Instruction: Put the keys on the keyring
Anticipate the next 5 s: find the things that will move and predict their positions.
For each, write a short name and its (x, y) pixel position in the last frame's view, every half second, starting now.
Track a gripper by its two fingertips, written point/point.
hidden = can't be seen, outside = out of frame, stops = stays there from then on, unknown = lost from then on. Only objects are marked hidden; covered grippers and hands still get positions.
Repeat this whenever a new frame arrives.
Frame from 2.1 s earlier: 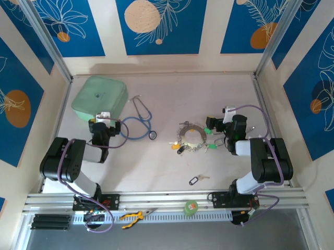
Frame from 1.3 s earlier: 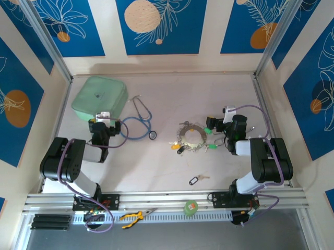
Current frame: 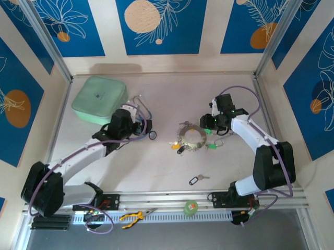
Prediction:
large metal keyring with tagged keys: (192, 138) (192, 138) (192, 138) (192, 138) (192, 138) (192, 138) (190, 137) (182, 137) (174, 137) (171, 137) (170, 136)
robot's left gripper: (135, 120)/(149, 122) (167, 129)/(174, 132) (172, 133)/(177, 136) (175, 134)/(178, 136) (176, 136)/(179, 137) (178, 137)/(178, 138) (176, 134)/(176, 134) (174, 121)/(174, 121) (167, 123)/(167, 123) (169, 127)/(169, 127) (169, 127)/(169, 127)
robot's right gripper: (203, 124)/(211, 125) (201, 121)/(208, 123) (198, 123)/(206, 124) (199, 123)/(206, 124) (199, 123)/(206, 124) (199, 124)/(206, 125) (199, 122)/(207, 123) (197, 108)/(204, 108) (180, 124)/(183, 117) (174, 128)/(175, 123) (175, 131)/(175, 127)

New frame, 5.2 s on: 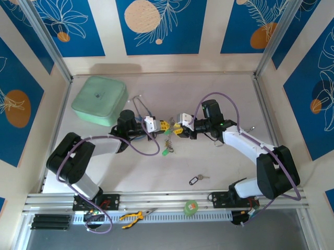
large metal keyring with tagged keys: (170, 136) (170, 134) (170, 133) (170, 134) (170, 135) (171, 138) (169, 142) (168, 143) (167, 145) stops
robot's left gripper: (169, 126)/(169, 126) (168, 124)/(168, 124) (168, 124)/(168, 124) (168, 123)/(168, 123) (163, 116)/(167, 126) (156, 123)/(157, 124) (160, 127)/(162, 137) (161, 124)/(164, 133) (161, 117)/(165, 125) (158, 127)/(160, 132) (163, 135)/(163, 139)
robot's right gripper: (174, 132)/(174, 128) (172, 130)/(172, 129) (172, 127)/(172, 127) (170, 127)/(170, 127) (172, 126)/(172, 125) (172, 129)/(172, 129) (170, 133)/(170, 133) (168, 136)/(168, 135) stops

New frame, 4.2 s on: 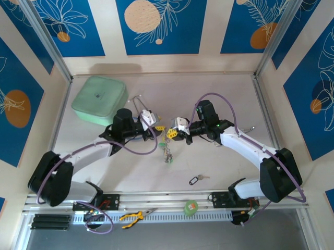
robot's left gripper: (161, 120)/(164, 127) (160, 131)/(161, 137) (163, 133)/(164, 136) (166, 131)/(166, 131) (157, 122)/(161, 133) (162, 132)/(162, 136) (163, 133)/(164, 137) (163, 136)/(163, 136) stops

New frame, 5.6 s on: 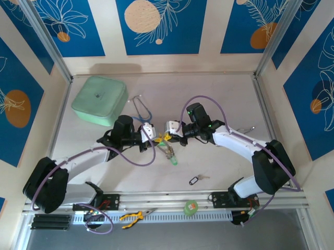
large metal keyring with tagged keys: (166, 148) (164, 146) (158, 135) (154, 140) (155, 146) (158, 149) (155, 149) (155, 149) (155, 149) (159, 148) (161, 149)
robot's left gripper: (161, 137)/(162, 139) (161, 136)/(161, 136) (152, 121)/(152, 121) (158, 131)/(158, 131) (158, 136)/(158, 136) (157, 138)/(157, 138) (157, 139)/(157, 139) (157, 139)/(157, 139) (141, 130)/(148, 122) (142, 127)/(146, 133) (154, 135)/(155, 142)
robot's right gripper: (165, 138)/(165, 138) (165, 135)/(165, 130) (159, 136)/(160, 132) (157, 143)/(158, 139) (161, 141)/(162, 139) (161, 141)/(163, 137) (160, 141)/(161, 137) (158, 140)/(159, 137) (160, 137)/(160, 137) stops

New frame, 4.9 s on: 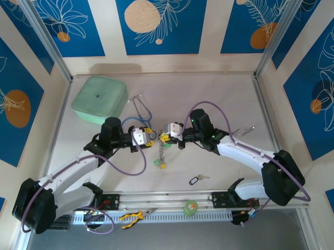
large metal keyring with tagged keys: (161, 149) (161, 149) (160, 149) (159, 149) (160, 149) (161, 149) (160, 148) (160, 147) (159, 142) (159, 143) (160, 145)
robot's left gripper: (153, 133)/(154, 141) (157, 137)/(157, 141) (158, 140)/(158, 141) (158, 141)/(158, 141) (158, 140)/(158, 140) (158, 140)/(158, 140) (158, 139)/(158, 141) (157, 136)/(157, 136) (155, 129)/(155, 129) (155, 131)/(155, 131) (156, 133)/(156, 133)
robot's right gripper: (162, 138)/(162, 138) (161, 138)/(161, 138) (159, 140)/(159, 140) (161, 141)/(161, 137) (162, 142)/(162, 138) (161, 139)/(161, 138) (160, 141)/(160, 141) (171, 136)/(172, 130) (186, 127)/(188, 126) (198, 156)/(203, 157) (196, 171)/(204, 174)

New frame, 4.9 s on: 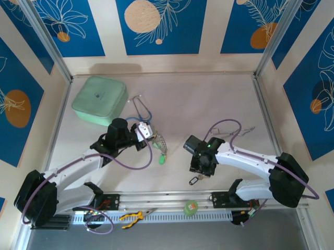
large metal keyring with tagged keys: (160, 145) (160, 145) (160, 146) (160, 147) (161, 150) (161, 152) stops
key with black tag: (198, 179) (198, 179) (198, 180) (195, 174) (188, 160) (182, 148) (182, 151) (183, 154) stops
robot's left gripper: (156, 133)/(156, 133) (156, 133)/(156, 133) (156, 133)/(156, 133) (157, 134)/(157, 134) (158, 137)/(158, 137) (157, 141)/(157, 141) stops
robot's right gripper: (196, 170)/(204, 172) (196, 173)/(202, 175) (199, 175)/(203, 177) (201, 175)/(201, 175) (193, 147)/(193, 147) (183, 145)/(183, 145) (183, 148)/(183, 148) stops

